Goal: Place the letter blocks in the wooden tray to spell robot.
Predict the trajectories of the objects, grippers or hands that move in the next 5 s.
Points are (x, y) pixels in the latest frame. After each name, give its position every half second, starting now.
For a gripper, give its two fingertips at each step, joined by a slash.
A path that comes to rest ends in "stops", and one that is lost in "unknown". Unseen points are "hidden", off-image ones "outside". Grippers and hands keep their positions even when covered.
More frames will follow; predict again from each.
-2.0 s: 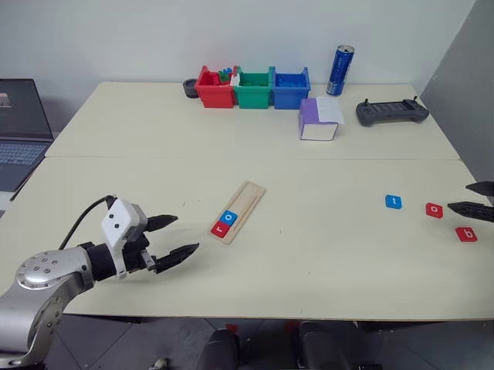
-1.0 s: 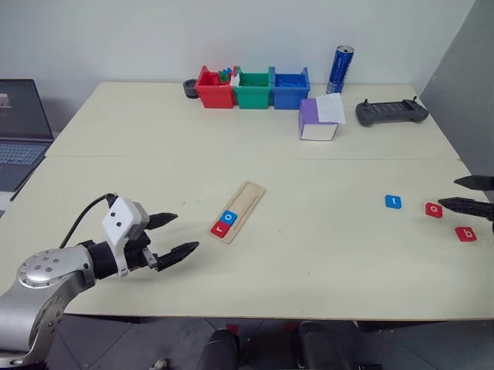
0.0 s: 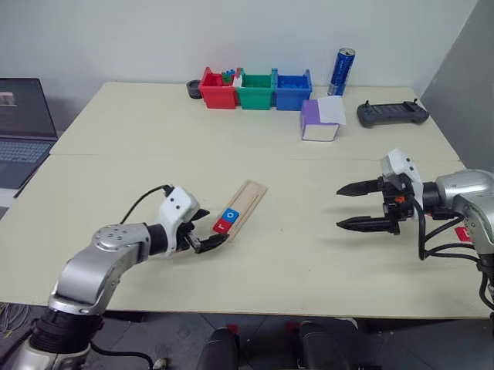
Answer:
wooden tray: (238, 212) (238, 212) (238, 212) (240, 210) (242, 209) (258, 228) (276, 233) (293, 236) (298, 236) (302, 239) (306, 241)
red letter r block: (221, 229) (221, 229) (221, 229) (222, 227) (222, 224) (229, 238) (246, 236) (262, 234) (266, 232) (270, 234) (273, 236)
blue letter o block: (228, 217) (228, 217) (228, 217) (230, 216) (232, 214) (244, 231) (262, 233) (278, 233) (282, 232) (286, 234) (289, 237)
left gripper: (210, 213)/(229, 235) (217, 211)/(239, 229) (216, 213)/(238, 230) (218, 213)/(241, 232) (219, 214)/(239, 230) (230, 227)/(242, 251) (249, 225)/(255, 253) (267, 223)/(268, 251) (272, 222)/(271, 251) (275, 224)/(275, 252) (279, 226)/(279, 254)
right gripper: (336, 193)/(336, 224) (330, 194)/(329, 225) (331, 197)/(330, 227) (331, 195)/(330, 226) (331, 194)/(330, 225) (330, 195)/(330, 227) (336, 202)/(336, 235) (345, 211)/(345, 246) (348, 214)/(347, 248) (352, 217)/(351, 250) (357, 220)/(355, 253)

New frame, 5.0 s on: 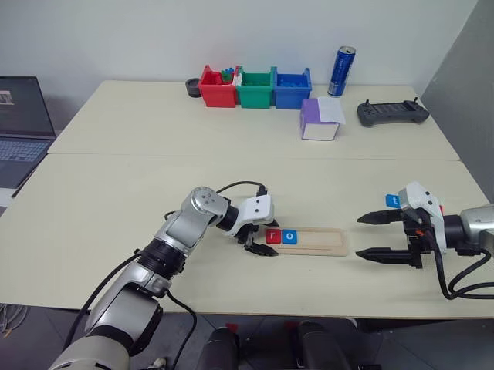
red letter b block: hidden hidden (466, 234) hidden hidden hidden (466, 234) (469, 237) (463, 231) (463, 232) (439, 228)
left gripper: (279, 226)/(279, 254) (269, 216)/(272, 249) (255, 205)/(263, 240) (241, 195)/(254, 227) (235, 200)/(247, 234) (237, 202)/(248, 237) (236, 206)/(247, 241) (236, 209)/(246, 245) (236, 209)/(247, 244) stops
right gripper: (357, 220)/(355, 253) (365, 214)/(361, 245) (375, 207)/(368, 235) (401, 204)/(390, 228) (404, 204)/(392, 225) (418, 203)/(403, 222) (425, 195)/(405, 212) (454, 206)/(433, 219) (468, 216)/(449, 230) (466, 221)/(444, 232) (444, 220)/(428, 230)

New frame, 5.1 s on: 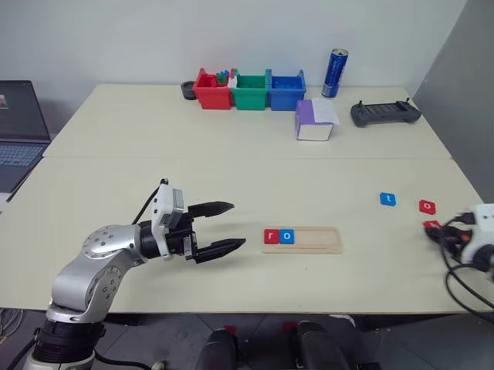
red letter b block: (433, 227) (396, 222) (381, 225) (384, 226) (384, 227) (386, 228) (385, 227) (381, 224) (368, 211) (340, 223) (313, 234)
left gripper: (235, 206)/(246, 240) (235, 207)/(246, 241) (234, 208)/(245, 243) (233, 213)/(242, 248) (230, 212)/(239, 247) (234, 216)/(244, 252) (231, 215)/(242, 251) (233, 211)/(245, 247) (232, 218)/(241, 255) (232, 222)/(241, 260) (232, 227)/(241, 264)
right gripper: (438, 220)/(425, 230) (401, 215)/(387, 225) (386, 216)/(370, 226) (388, 209)/(360, 219) (391, 210)/(384, 236) (384, 208)/(385, 237) (384, 216)/(386, 242) (382, 218)/(382, 233) (370, 203)/(370, 220) (342, 215)/(343, 231) (314, 226)/(316, 243)

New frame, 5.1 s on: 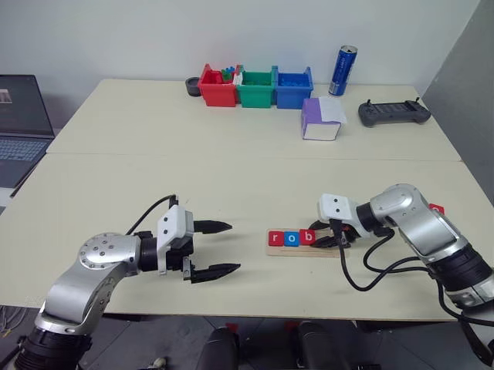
right gripper: (309, 228)/(310, 245) (308, 231)/(310, 248) (309, 231)/(310, 248) (310, 231)/(311, 248) (309, 231)/(311, 248) (307, 230)/(308, 247) (306, 224)/(309, 248) (308, 220)/(311, 245) (312, 228)/(313, 235) (310, 234)/(310, 237) (312, 225)/(313, 228)

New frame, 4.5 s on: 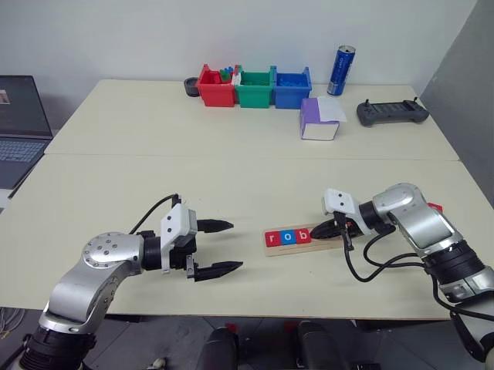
left gripper: (234, 226)/(243, 263) (235, 224)/(244, 261) (236, 223)/(245, 260) (237, 222)/(245, 260) (238, 222)/(245, 259) stops
right gripper: (310, 234)/(310, 237) (312, 225)/(313, 228) (323, 211)/(323, 216) (350, 207)/(345, 221) (377, 203)/(368, 227) (402, 202)/(390, 224) (421, 199)/(408, 211) (439, 196)/(427, 198) (441, 198)/(425, 198) (443, 203)/(421, 203) (442, 205)/(424, 208)

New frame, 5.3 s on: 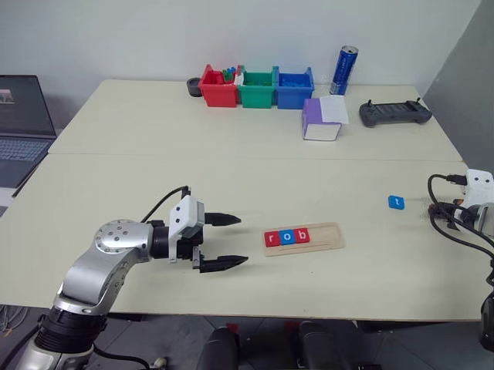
red letter o block: (437, 210) (435, 201) (378, 197) (373, 220) (369, 232) (370, 233) (370, 233) (370, 233) (370, 233) (370, 233) (366, 232)
right gripper: (442, 205)/(428, 211) (440, 197)/(428, 203) (383, 192)/(370, 200) (377, 214)/(365, 223) (374, 226)/(361, 235) (383, 214)/(364, 224) (376, 214)/(369, 238) (373, 218)/(375, 247) (368, 218)/(373, 248) (371, 219)/(376, 249) (369, 223)/(371, 241)

